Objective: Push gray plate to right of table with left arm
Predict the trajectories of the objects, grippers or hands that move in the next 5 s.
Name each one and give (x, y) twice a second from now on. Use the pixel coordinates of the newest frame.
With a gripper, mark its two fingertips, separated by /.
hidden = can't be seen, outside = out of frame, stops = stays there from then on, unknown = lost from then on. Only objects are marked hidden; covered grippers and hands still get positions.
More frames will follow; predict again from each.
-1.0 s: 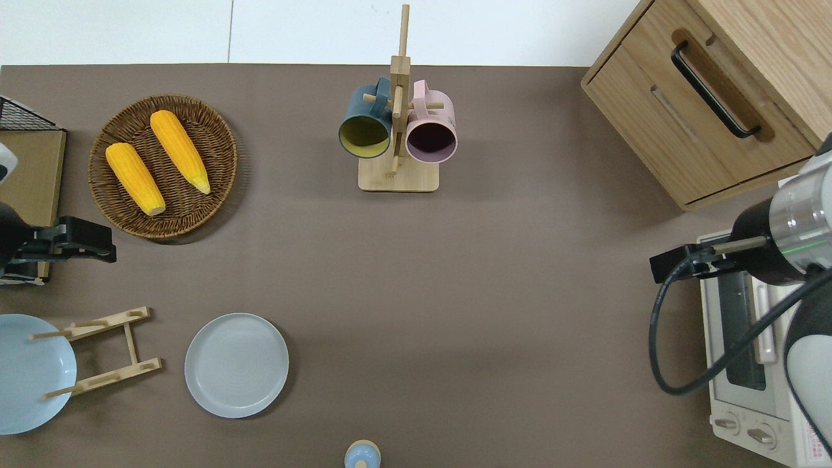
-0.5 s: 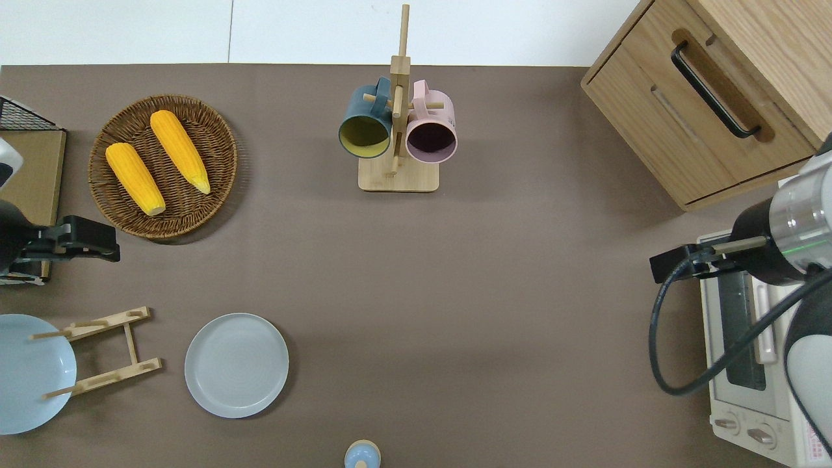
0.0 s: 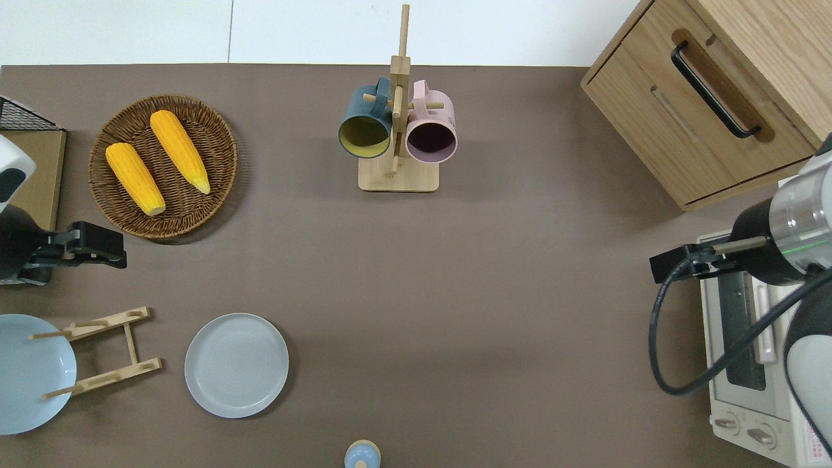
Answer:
gray plate: (237, 365) (237, 365) (237, 365) (237, 365) (237, 365) (237, 365) (243, 359) (244, 358) (246, 358) (289, 351) (361, 339)
robot's left gripper: (123, 263)/(50, 277) (141, 295)/(74, 309) (165, 320)/(105, 332) (186, 338)/(134, 350) (204, 367)/(155, 378) (216, 366)/(176, 376) (203, 369)/(198, 370) (203, 369)/(198, 370) (204, 369)/(200, 370) (242, 364)/(238, 365) (324, 354)/(320, 356)

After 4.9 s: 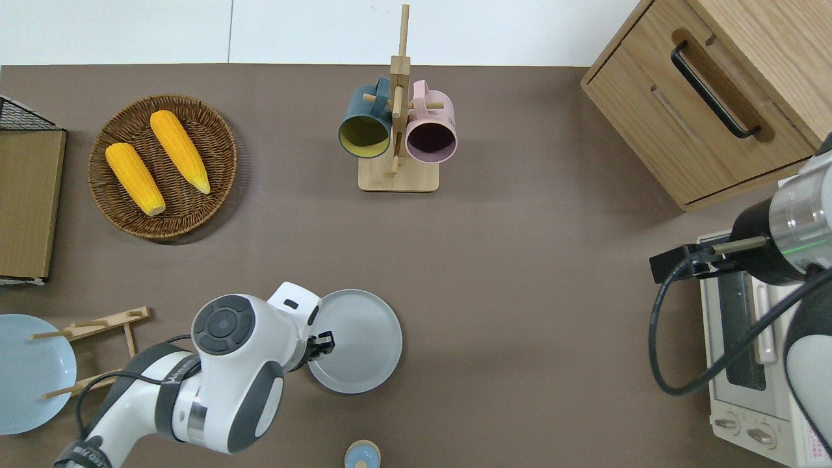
gray plate: (352, 341) (418, 333) (474, 333) (503, 335) (532, 337) (543, 338) stops
robot's left gripper: (310, 356)/(306, 357) (381, 350)/(378, 352) (434, 354)/(431, 356) (473, 361)/(470, 363) (503, 365)/(499, 367) (518, 351)/(489, 369) (518, 351)/(478, 374) (458, 325)/(405, 345) (363, 309)/(298, 335) (257, 303)/(181, 320) (191, 289)/(114, 299)

